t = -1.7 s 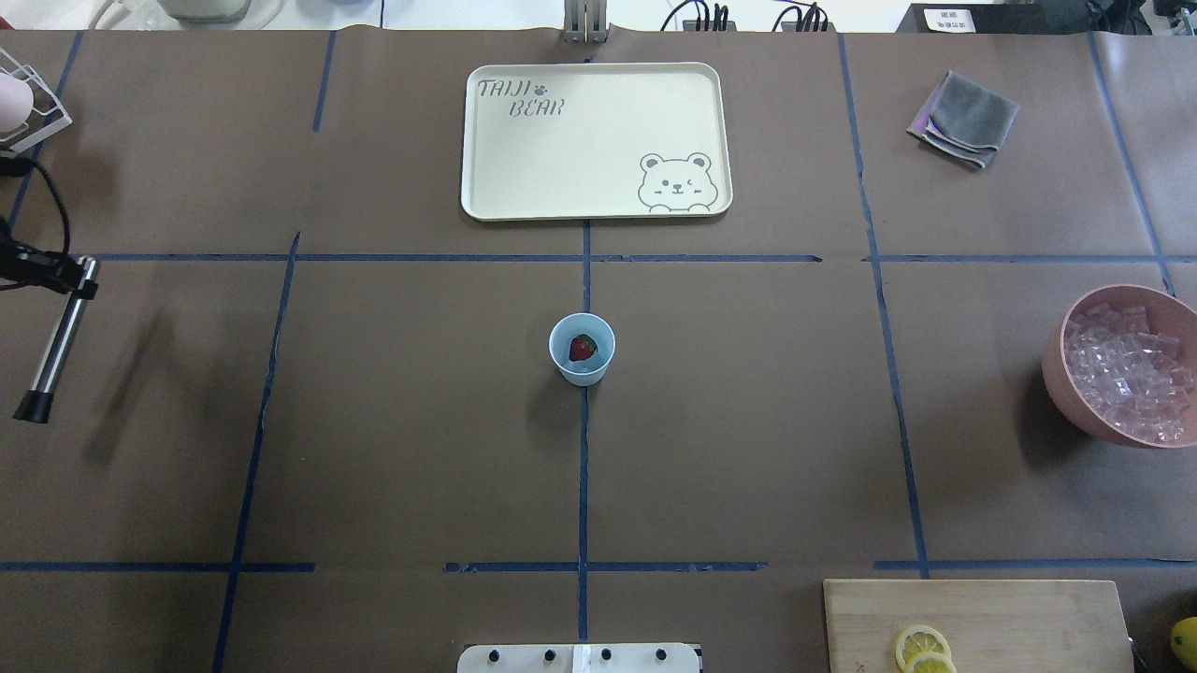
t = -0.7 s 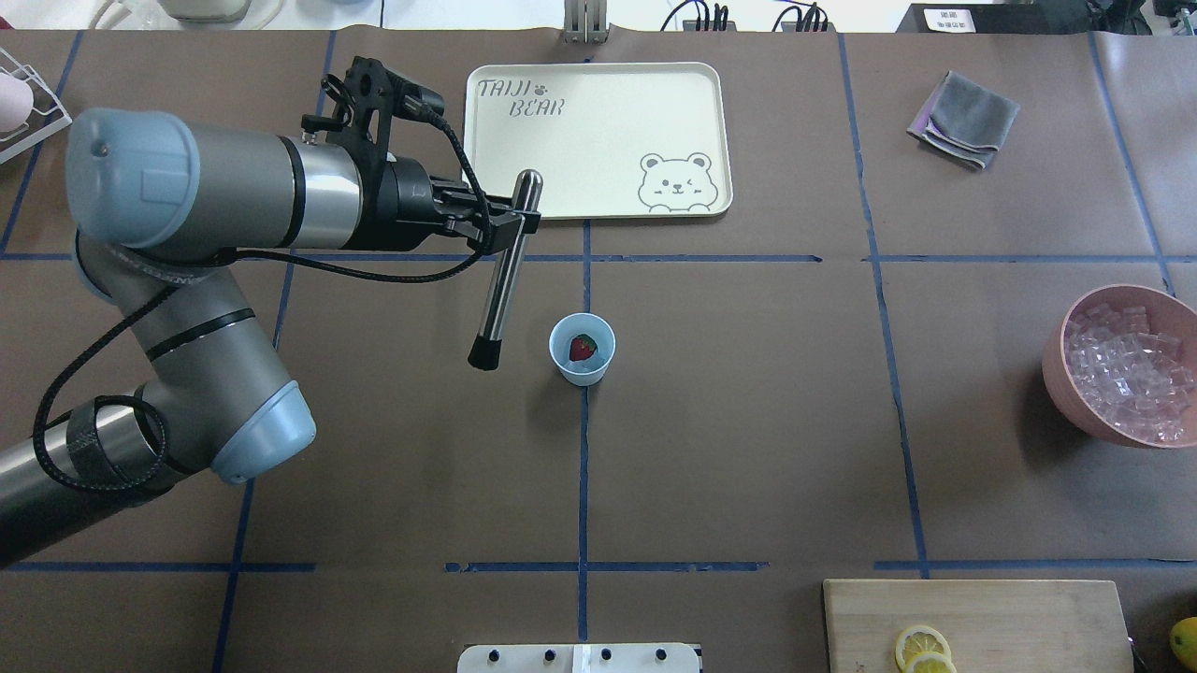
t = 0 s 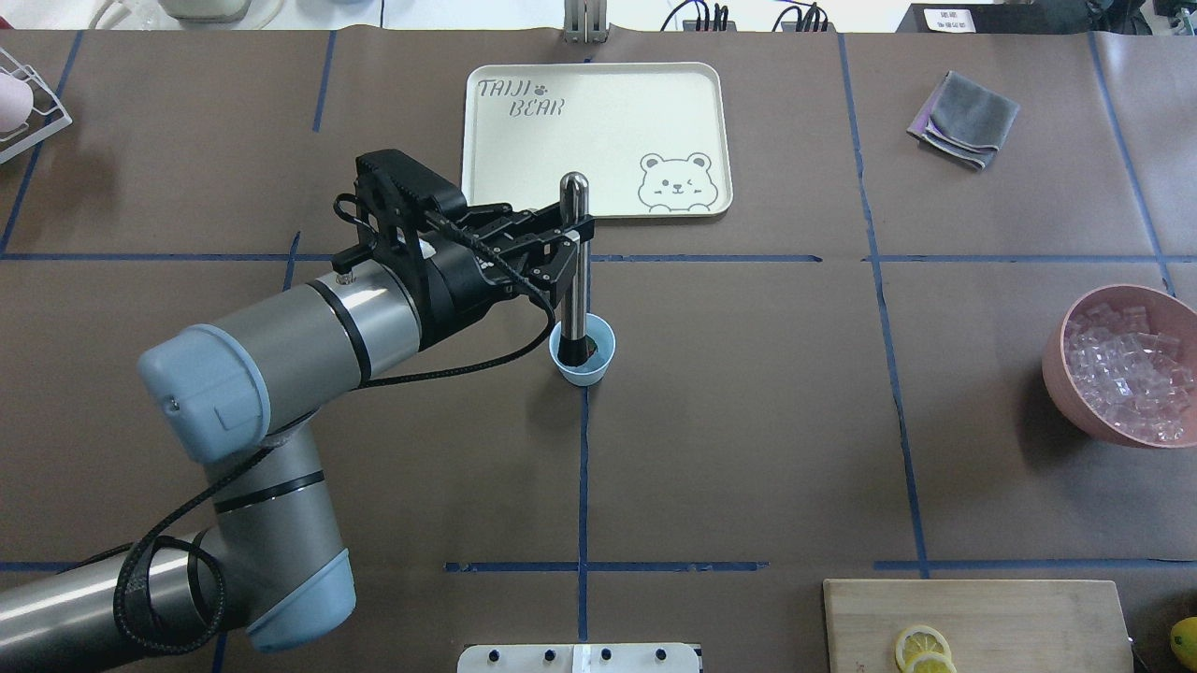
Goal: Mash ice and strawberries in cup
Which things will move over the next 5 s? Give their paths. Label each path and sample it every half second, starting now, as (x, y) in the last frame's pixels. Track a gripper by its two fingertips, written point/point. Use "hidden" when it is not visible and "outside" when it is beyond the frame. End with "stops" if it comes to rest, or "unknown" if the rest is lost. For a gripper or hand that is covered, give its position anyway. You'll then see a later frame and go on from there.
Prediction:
steel muddler with black tip: (574, 269) (581, 273) (587, 276) (593, 280) (594, 290) (595, 300) (607, 291) (620, 281) (601, 244) (487, 202) (305, 215)
robot's left gripper: (569, 223)/(590, 236) (566, 219)/(588, 234) (583, 220)/(606, 234) (590, 229)/(612, 243) (589, 246)/(611, 259) (592, 259)/(614, 273) (593, 260)/(614, 274) (622, 246)/(644, 261) (617, 196)/(641, 213) (496, 143)/(521, 160) (317, 127)/(339, 142)

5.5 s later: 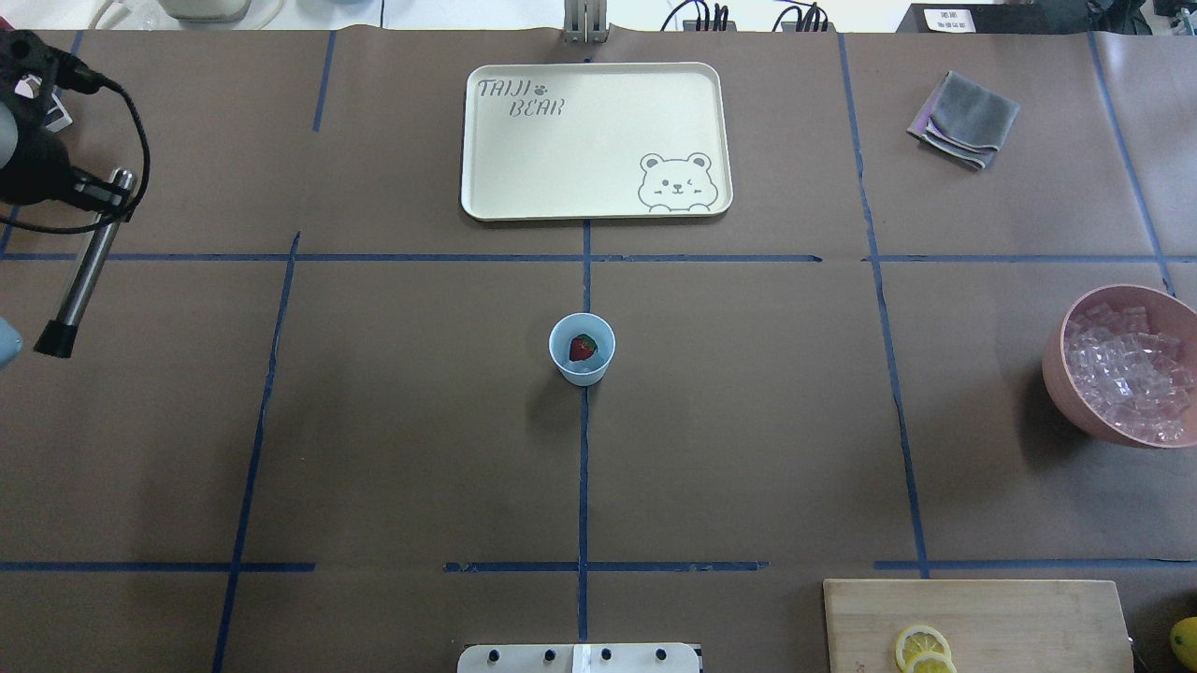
steel muddler with black tip: (88, 264) (8, 329) (0, 341) (0, 350) stops
robot's left gripper: (111, 199)/(134, 208) (10, 277)/(36, 281) outside/(13, 307) outside/(8, 318) outside/(8, 319) outside/(11, 319) outside/(19, 318) outside/(20, 319) outside/(42, 315) outside/(7, 320) outside

